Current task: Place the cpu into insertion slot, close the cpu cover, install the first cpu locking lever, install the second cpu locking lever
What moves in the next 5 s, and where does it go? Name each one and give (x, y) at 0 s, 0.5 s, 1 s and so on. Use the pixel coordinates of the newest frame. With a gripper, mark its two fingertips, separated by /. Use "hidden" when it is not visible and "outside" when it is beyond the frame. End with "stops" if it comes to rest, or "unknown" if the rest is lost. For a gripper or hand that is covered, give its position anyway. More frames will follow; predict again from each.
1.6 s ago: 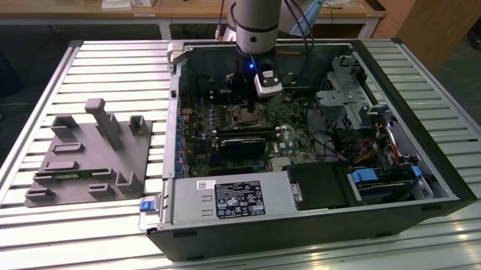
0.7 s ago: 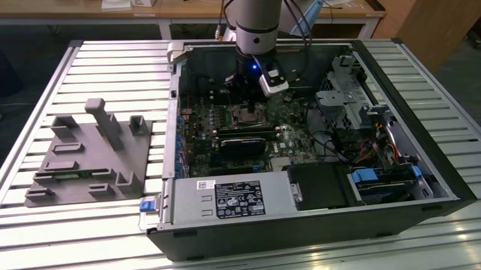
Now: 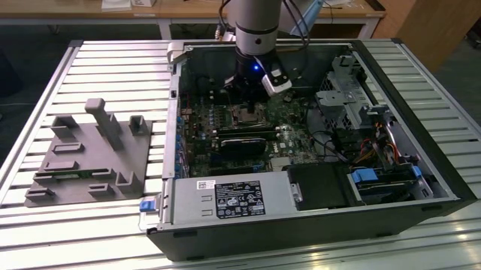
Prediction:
gripper: (251, 115)/(250, 115) (249, 115)/(249, 115) (246, 116)/(246, 116) (243, 116)/(242, 116) (240, 117)/(240, 117) (239, 117)/(238, 117) (238, 118)/(238, 118) (238, 118)/(238, 118) (238, 118)/(238, 118) (238, 117)/(238, 117) (237, 114)/(237, 114)

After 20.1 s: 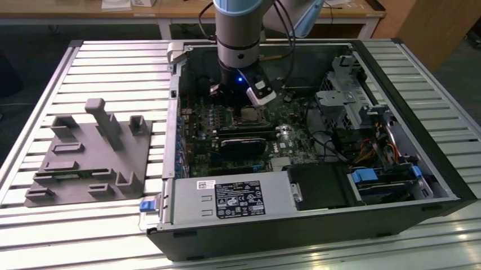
metal CPU socket cover: (237, 112) (238, 112) (239, 112) (241, 112) (245, 114) stops
gripper: (238, 118)/(238, 118) (239, 118)/(239, 118) (239, 118)/(239, 118) (240, 118)/(239, 118) (240, 116)/(239, 116) (240, 115)/(240, 115) (242, 115)/(242, 115) (248, 114)/(248, 114) (250, 114)/(249, 114) (250, 110)/(250, 110) (250, 108)/(250, 108)

